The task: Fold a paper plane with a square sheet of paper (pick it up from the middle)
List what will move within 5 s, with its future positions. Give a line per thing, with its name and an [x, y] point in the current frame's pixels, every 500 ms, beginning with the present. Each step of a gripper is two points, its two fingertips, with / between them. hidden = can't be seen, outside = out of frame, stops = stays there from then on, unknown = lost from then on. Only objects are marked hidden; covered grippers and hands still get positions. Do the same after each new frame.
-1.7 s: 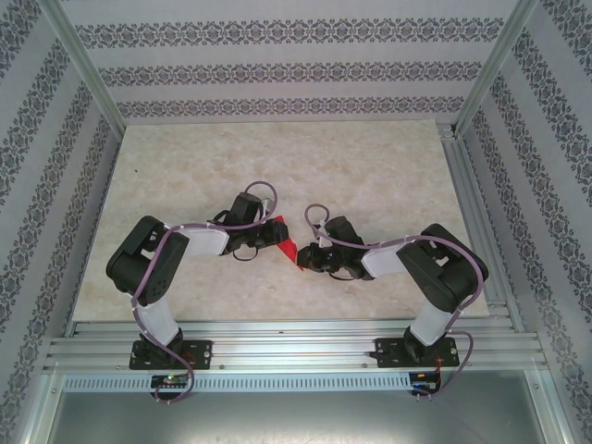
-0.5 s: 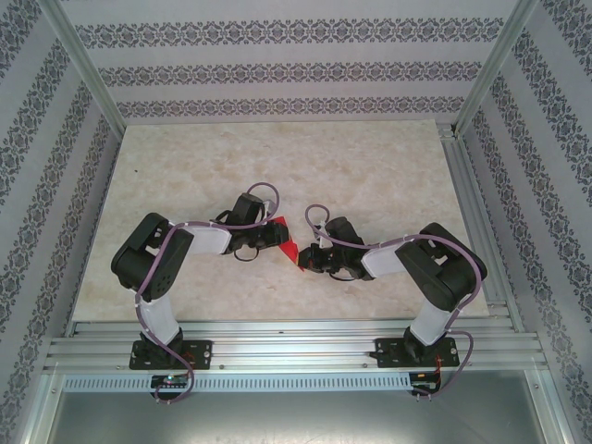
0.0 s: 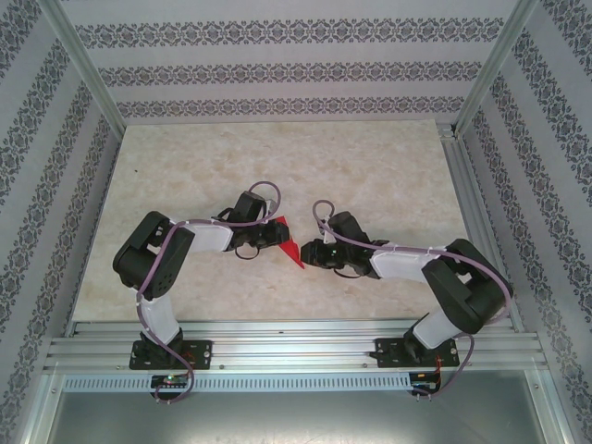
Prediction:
robot's right gripper: [299, 257]/[304, 259] [287, 256]/[290, 256] [290, 262]/[292, 262] [295, 267]/[297, 267] [303, 275]/[305, 275] [287, 264]/[290, 263] [293, 265]/[296, 265] [300, 266]/[302, 267] [307, 274]/[308, 274] [300, 256]/[303, 256] [295, 261]/[297, 261]

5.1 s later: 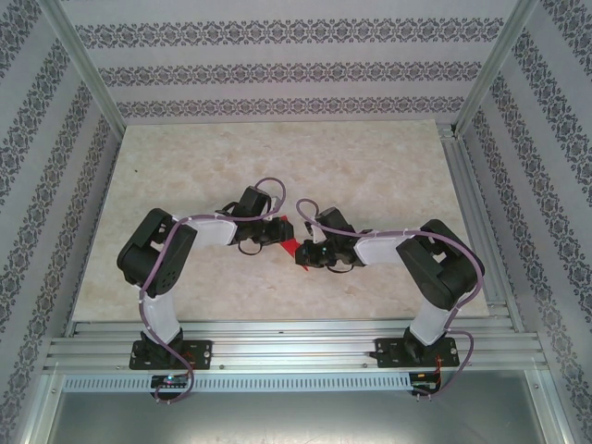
robot's left gripper: [285, 238]/[292, 236] [280, 225]/[288, 224] [274, 226]/[282, 225] [271, 229]/[279, 229] [273, 228]/[279, 227] [273, 226]/[279, 226] [276, 226]/[282, 225] [282, 239]/[288, 238] [282, 237]/[287, 236] [284, 234]/[288, 232] [275, 216]/[280, 215]
robot's right gripper: [295, 261]/[298, 261] [295, 261]/[297, 261] [295, 261]/[297, 262] [295, 261]/[297, 262] [295, 261]/[297, 261] [285, 253]/[287, 253] stops

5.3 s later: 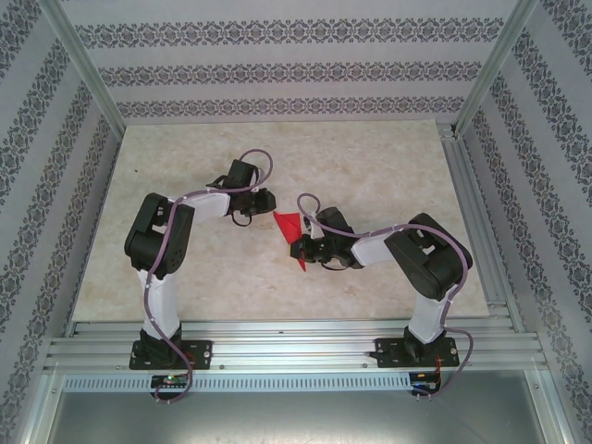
red folded paper plane: [292, 233] [292, 233] [292, 233] [292, 234] [294, 235] [294, 235] [294, 235] [294, 235] [295, 235] [292, 229] [285, 220]
robot's left gripper: [268, 207]/[273, 206] [275, 213]/[280, 212] [282, 227]/[286, 227] [282, 215]/[286, 214] [281, 217]/[285, 216] [281, 217]/[285, 216] [282, 216]/[287, 216] [287, 223]/[292, 223] [286, 228]/[291, 228] [283, 223]/[288, 223] [269, 207]/[275, 206]

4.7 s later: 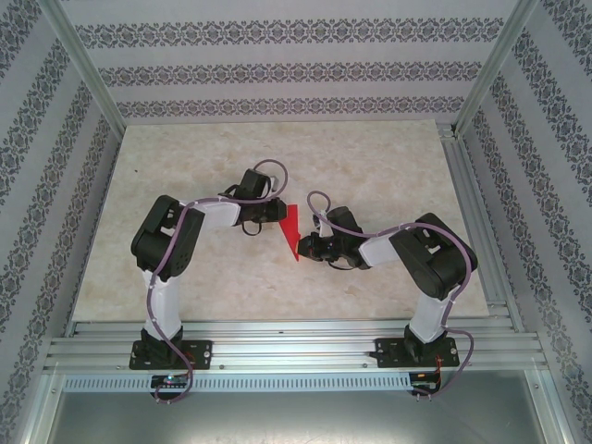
red folded paper plane: [290, 225] [281, 217] [289, 228] [293, 235] [294, 235] [295, 235] [297, 236] [302, 234] [308, 231] [314, 229] [310, 234]
robot's left gripper: [279, 214]/[284, 213] [271, 208]/[276, 207] [284, 223]/[289, 223] [282, 223]/[287, 222] [274, 215]/[280, 214] [257, 206]/[270, 204] [273, 226]/[293, 227] [284, 235]/[297, 235] [287, 234]/[287, 234] [301, 223]/[302, 223] [296, 238]/[296, 238]
robot's right gripper: [297, 253]/[297, 253] [300, 252]/[301, 253] [289, 243]/[291, 244] [291, 254]/[292, 254] [292, 254]/[293, 254] [294, 248]/[302, 250] [330, 226]/[350, 234] [336, 229]/[357, 238] [340, 227]/[361, 237] [336, 223]/[354, 232] [318, 231]/[334, 236]

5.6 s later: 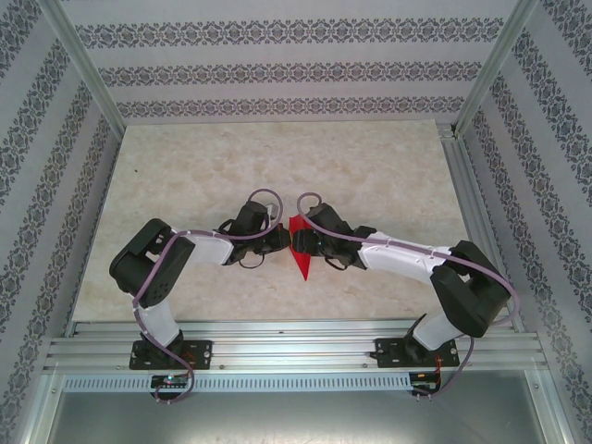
red folded paper plane: [302, 241] [301, 242] [300, 242] [298, 243] [298, 243] [299, 240] [300, 237] [302, 217] [305, 198] stops
robot's left gripper: [290, 240]/[290, 240] [291, 241]/[291, 241] [291, 241]/[291, 241] [279, 240]/[284, 238] [251, 234]/[259, 230] [216, 235]/[238, 223] [210, 238]/[234, 225] [200, 239]/[228, 226] stops
robot's right gripper: [297, 242]/[312, 243] [294, 251]/[308, 252] [295, 252]/[305, 253] [296, 254]/[303, 254] [296, 255]/[300, 255] [299, 251]/[301, 251] [296, 253]/[300, 252] [302, 222]/[303, 222] [304, 207]/[306, 207] [301, 210]/[304, 210] [299, 210]/[305, 210]

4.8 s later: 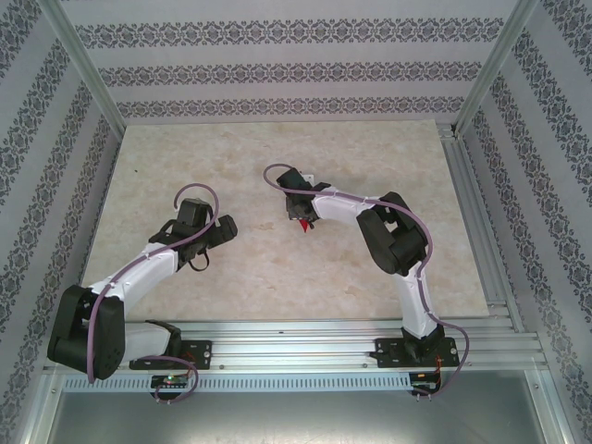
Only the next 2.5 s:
robot's left gripper: [201, 241]/[229, 228] [198, 231]/[228, 219] [175, 212]/[208, 202] [151, 224]/[184, 215] [168, 209]/[201, 207] [178, 203]/[209, 204]
robot's right gripper: [300, 210]/[304, 210] [297, 191]/[314, 192] [359, 175]/[395, 182] [408, 208]/[441, 218] [397, 198]/[429, 203] [396, 194]/[428, 199]

